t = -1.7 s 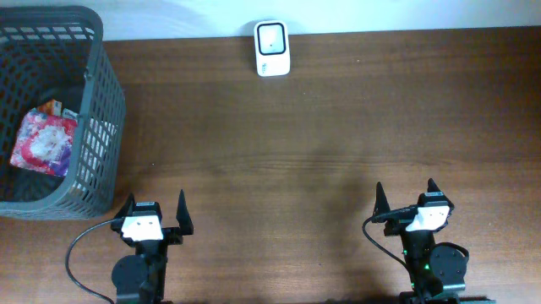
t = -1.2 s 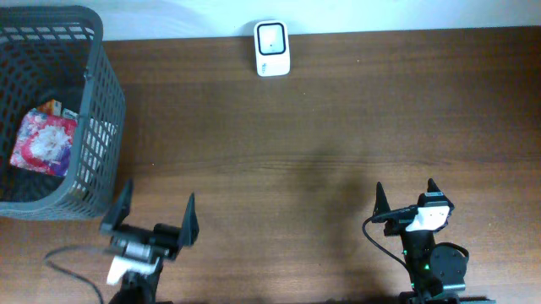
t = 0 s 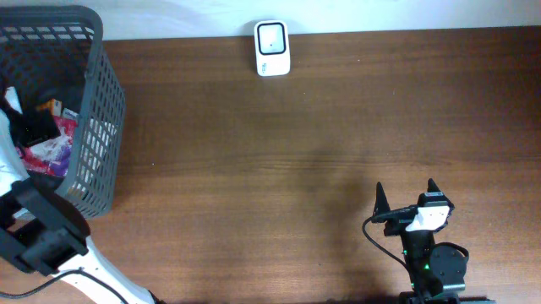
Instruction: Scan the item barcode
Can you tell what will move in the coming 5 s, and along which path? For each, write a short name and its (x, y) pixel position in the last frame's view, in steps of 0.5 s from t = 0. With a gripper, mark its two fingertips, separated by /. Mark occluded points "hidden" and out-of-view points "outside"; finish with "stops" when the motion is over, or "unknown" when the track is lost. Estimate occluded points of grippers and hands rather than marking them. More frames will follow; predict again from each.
red and purple packet: (46, 145) (96, 118) (145, 91) (195, 63) (265, 120) (292, 143) (292, 143) (292, 143) (292, 143) (292, 143) (299, 142)
white tube with gold cap: hidden hidden hidden hidden hidden hidden hidden (63, 117) (82, 71) (245, 149) (254, 156)
robot's left gripper: (7, 154)/(53, 136) (23, 143)/(67, 132) (7, 97)/(7, 97) (176, 56)/(176, 56) (267, 133)/(305, 125) outside/(5, 80) (70, 169)/(96, 157) (58, 120)/(59, 119) (135, 76)/(137, 76) (246, 153)/(247, 153) (197, 89)/(234, 85)

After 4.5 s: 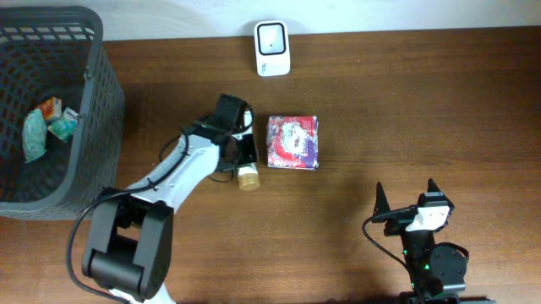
red and purple packet: (292, 143) (299, 142) (303, 142) (303, 142) (303, 142) (303, 142) (305, 142) (312, 143) stops
white tube with gold cap: (245, 149) (254, 156) (260, 160) (260, 160) (260, 160) (260, 160) (267, 159) (274, 159) stops
small teal tissue pack: (64, 124) (64, 124) (64, 124) hidden hidden (211, 93) (236, 136) (251, 157) stops
small orange tissue pack: (49, 111) (49, 111) (49, 111) hidden hidden (63, 101) stops
robot's left gripper: (246, 153)/(247, 153) (197, 89)/(234, 85) (0, 125)/(45, 108) (54, 118)/(88, 128) (61, 131)/(61, 131) (178, 75)/(178, 75) (235, 157)/(235, 157) (240, 134)/(280, 134) (9, 60)/(60, 27) outside/(19, 66) (25, 129)/(64, 130)

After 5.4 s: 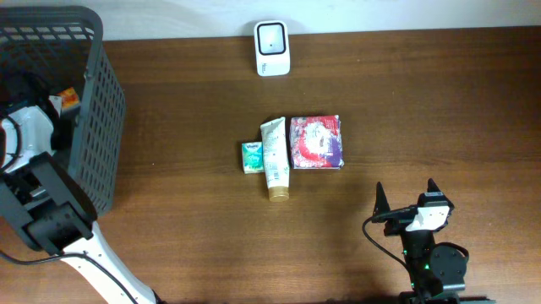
mint green pouch: hidden hidden (224, 107) (240, 138) stops
small orange tissue pack: (63, 101) (63, 101) (63, 101) (63, 101) (63, 101) hidden hidden (219, 133) (218, 156) (217, 172) (217, 172)
robot's left gripper: (44, 143)/(53, 143) (31, 37)/(32, 36) (235, 116)/(236, 116) (160, 39)/(210, 26) (7, 83)/(51, 77) (55, 95)/(83, 105) (57, 108)/(57, 108) (162, 77)/(162, 77) (229, 151)/(241, 149) (145, 107)/(194, 94) (119, 109)/(167, 92)
robot's right gripper: (381, 184)/(426, 181) (381, 184)/(426, 181) (381, 184)/(426, 181) (381, 184)/(426, 181) (381, 184)/(426, 181) (381, 184)/(426, 181) (381, 184)/(426, 181) (381, 184)/(426, 181) (381, 184)/(426, 181) (381, 184)/(426, 181) (389, 191)/(443, 159)

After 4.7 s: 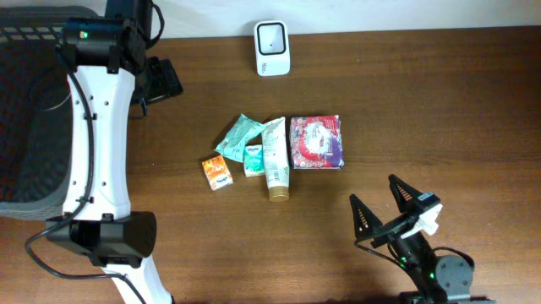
red and purple packet: (316, 143) (316, 143) (316, 143) (326, 146) (373, 157) (392, 161) (367, 161) (351, 160) (363, 159) (378, 157) (340, 151)
robot's right gripper: (355, 194)/(390, 177) (378, 119)/(429, 98) (330, 124)/(359, 127) (328, 158)/(331, 158) (384, 133)/(384, 133) (384, 127)/(423, 132) (382, 161)/(396, 167) (359, 155)/(384, 166) (347, 160)/(361, 165) (399, 139)/(399, 139) (300, 148)/(340, 143)

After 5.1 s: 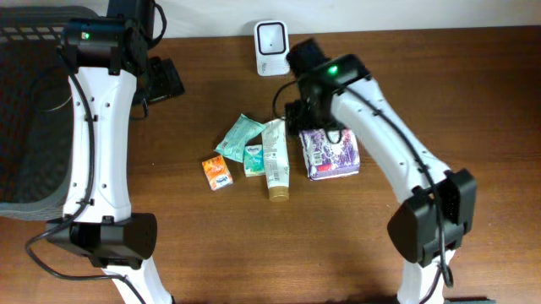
red and purple packet: (330, 150) (330, 150) (367, 146) (340, 155) (315, 150) (310, 124) (292, 20) (271, 23) (367, 41) (470, 89) (472, 89)
robot's right gripper: (298, 129)/(339, 124) (344, 143)/(366, 150) (388, 130)/(388, 130) (290, 135)/(331, 128) (330, 136)/(354, 143) (319, 155)/(319, 155) (292, 27)/(292, 27) (273, 35)/(274, 36) (385, 30)/(385, 30) (481, 61)/(484, 95) (337, 104)/(367, 113)

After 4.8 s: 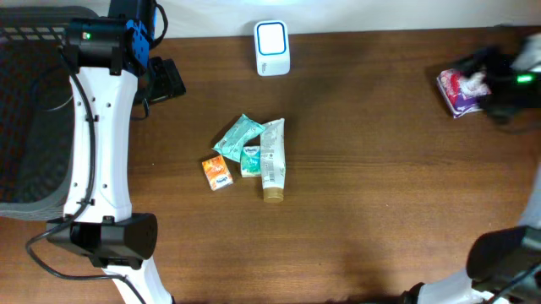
white tube with gold cap: (272, 160) (272, 160) (272, 161) (283, 165) (330, 162) (312, 163) (309, 165) (320, 161) (324, 161) (327, 161) (330, 161)
robot's right gripper: (445, 68)/(469, 98) (268, 143)/(300, 142) (260, 159)/(283, 159) (287, 161)/(288, 161) (322, 159)/(336, 157) (304, 150)/(343, 143) (302, 170)/(318, 171) (322, 160)/(322, 160) (317, 158)/(337, 154) (304, 164)/(323, 157) (318, 163)/(341, 153)

